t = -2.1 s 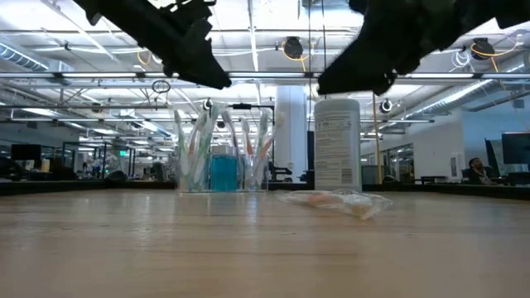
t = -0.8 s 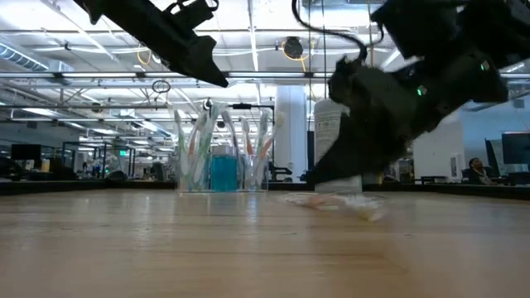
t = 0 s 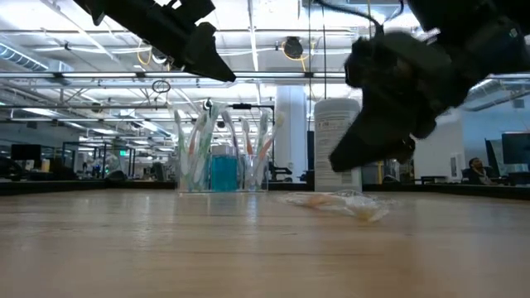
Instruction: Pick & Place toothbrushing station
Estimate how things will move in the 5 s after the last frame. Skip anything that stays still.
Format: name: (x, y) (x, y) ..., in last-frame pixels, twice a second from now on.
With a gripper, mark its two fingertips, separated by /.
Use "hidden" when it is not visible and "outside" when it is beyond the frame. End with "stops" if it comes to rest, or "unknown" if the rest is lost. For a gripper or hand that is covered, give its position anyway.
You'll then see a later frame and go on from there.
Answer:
wrapped orange toothbrush: (337, 204) (329, 206) (317, 204) (315, 169) (315, 112) (299, 103) (286, 96) (283, 96) (279, 94) (276, 86) (268, 90)
robot's left gripper: (228, 79)/(235, 79) (228, 79)/(235, 79) (228, 79)/(235, 79) (229, 79)/(235, 78) (271, 63)/(265, 68) (296, 65)/(291, 81) (299, 57)/(298, 66) (298, 63)/(298, 65) (296, 65)/(296, 66) (287, 62)/(287, 63) (274, 70)/(274, 70)
robot's right gripper: (330, 156)/(333, 164) (328, 193)/(335, 207) (315, 214)/(317, 216) (344, 176)/(344, 176) (317, 110)/(317, 110) (306, 85)/(306, 85) (298, 69)/(298, 69) (297, 74)/(298, 77) (300, 69)/(302, 76) (316, 74)/(317, 79) (339, 121)/(343, 123)

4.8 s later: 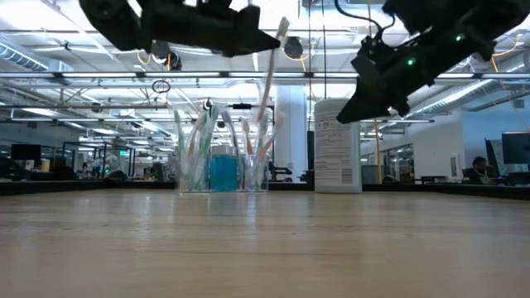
wrapped orange toothbrush: (269, 76) (266, 112) (264, 123) (262, 133) (260, 144) stops
robot's left gripper: (277, 44)/(277, 44) (270, 79)/(271, 79) (257, 102)/(257, 102) (250, 127)/(252, 127) (248, 123)/(257, 123) (248, 68)/(259, 69) (244, 59)/(246, 48) (247, 78)/(248, 70) (252, 68)/(253, 59) (248, 53)/(248, 40) (246, 45)/(244, 32)
robot's right gripper: (338, 117)/(341, 119) (336, 117)/(340, 118) (334, 117)/(337, 120) (333, 118)/(336, 120) (331, 117)/(334, 120) outside outside (413, 40)/(395, 55) outside outside outside

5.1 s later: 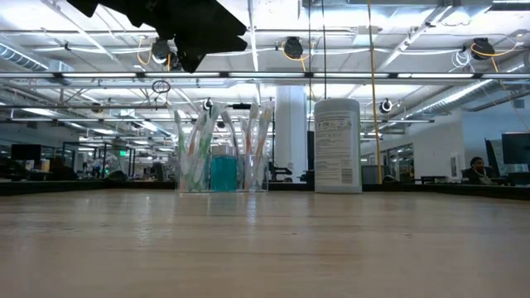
wrapped grey toothbrush: hidden hidden (501, 172) (454, 151) (375, 116) (296, 81) (287, 91) (289, 111) (286, 120) (284, 121) (260, 114)
robot's left gripper: (246, 45)/(244, 32) (246, 45)/(244, 32) (253, 30)/(252, 16) (254, 21)/(253, 3) (252, 31)/(254, 12) (278, 70)/(282, 56) (287, 93)/(292, 81) (289, 89)/(292, 78) (288, 92)/(288, 90) (286, 95)/(287, 94) (276, 65)/(276, 64)
robot's right gripper: outside outside outside outside (324, 88)/(324, 88) (299, 70)/(299, 70) (297, 80)/(297, 80) (295, 83)/(295, 83) (294, 85)/(293, 82) (299, 88)/(298, 82) (323, 112)/(323, 108)

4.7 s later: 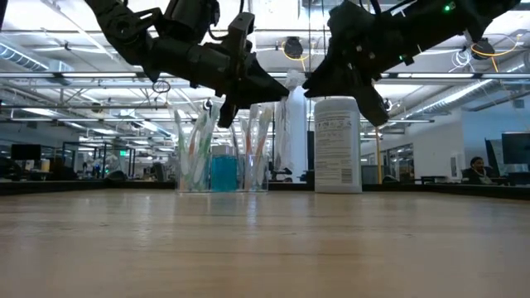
wrapped grey toothbrush: (283, 122) (244, 110) (205, 98) (200, 119) (196, 141) (190, 143) (185, 141) stops
robot's left gripper: (286, 96)/(286, 94) (252, 51)/(252, 51) (207, 69)/(208, 69) (196, 75)/(196, 75) (192, 117)/(193, 117) (194, 123)/(198, 121) (181, 110)/(186, 106) (176, 48)/(176, 43) (148, 3)/(148, 3) (126, 10)/(126, 9) (116, 17)/(115, 16)
robot's right gripper: (306, 94)/(304, 88) (335, 127)/(334, 124) (369, 64)/(366, 68) (393, 13)/(388, 20) (393, 14)/(388, 20) (387, 18)/(383, 24) (401, 3)/(390, 19) (427, 11)/(418, 19) (454, 18)/(446, 23) (453, 24)/(445, 29) (453, 49)/(445, 54)

